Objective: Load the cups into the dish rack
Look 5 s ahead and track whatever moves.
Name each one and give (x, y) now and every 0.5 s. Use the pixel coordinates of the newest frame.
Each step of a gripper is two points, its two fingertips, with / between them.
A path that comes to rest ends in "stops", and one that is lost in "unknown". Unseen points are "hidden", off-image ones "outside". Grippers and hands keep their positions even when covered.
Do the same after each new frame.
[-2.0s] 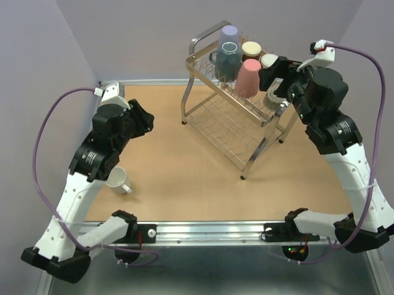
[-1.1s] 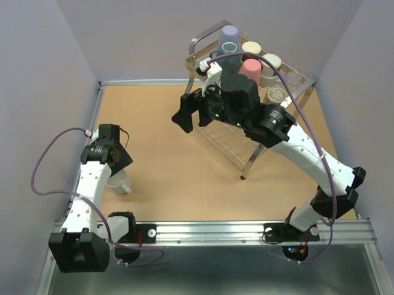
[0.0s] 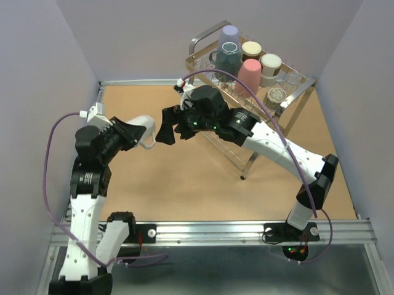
white mug: (141, 130) (137, 123) (138, 121) (146, 120) (162, 120) (179, 118) hidden hidden hidden hidden hidden
robot's left gripper: (143, 127)/(144, 127) (139, 127)/(139, 127) (134, 127)/(133, 127) (146, 121)/(146, 120) (149, 134)/(155, 130) (136, 143)/(147, 137) (136, 147)/(146, 142) (135, 150)/(146, 146) (133, 155)/(145, 151) stops
robot's right gripper: (156, 139)/(173, 131) (141, 132)/(158, 133) (145, 131)/(147, 131) (151, 126)/(153, 126) (162, 128)/(164, 128) (186, 123)/(189, 122) (198, 123)/(201, 122) (208, 116)/(211, 116) (207, 122)/(210, 122) (206, 124)/(211, 125) (197, 125)/(217, 129)

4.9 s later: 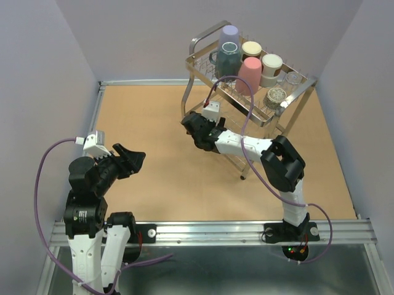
metal two-tier dish rack: (244, 100) (244, 100) (244, 100) (244, 100) (244, 100) (244, 100) (244, 100) (244, 100) (244, 100) (249, 94) (250, 92)
robot's left gripper: (132, 156)/(144, 152) (132, 155)/(144, 151) (133, 155)/(145, 152) (132, 147)/(144, 143) (113, 97)/(127, 95) (119, 84)/(131, 81) (128, 84)/(138, 81) (143, 103)/(155, 99) (143, 111)/(154, 107) (142, 114)/(154, 111) (139, 119)/(151, 116)
robot's right gripper: (197, 125)/(217, 129) (198, 126)/(217, 128) (192, 124)/(213, 124) (159, 134)/(180, 125) (188, 162)/(205, 149) (233, 97)/(257, 92) (333, 105)/(360, 120) (291, 131)/(319, 139) (267, 147)/(293, 151) (284, 139)/(307, 148) (289, 138)/(310, 149)

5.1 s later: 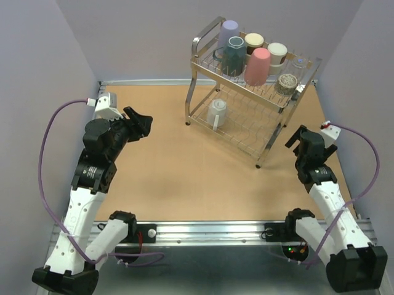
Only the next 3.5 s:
white mug: (216, 114) (216, 114) (216, 114) (216, 114) (216, 114) (217, 114) (220, 115) (232, 122)
robot's left gripper: (139, 120)/(151, 117) (136, 123)/(149, 120) (131, 126)/(144, 124) (129, 127)/(142, 124) (124, 126)/(139, 123) (123, 146)/(138, 142) (117, 135)/(132, 132) (120, 137)/(139, 134)
robot's right gripper: (296, 139)/(316, 151) (295, 143)/(313, 154) (284, 142)/(302, 150) (271, 142)/(289, 144) stops

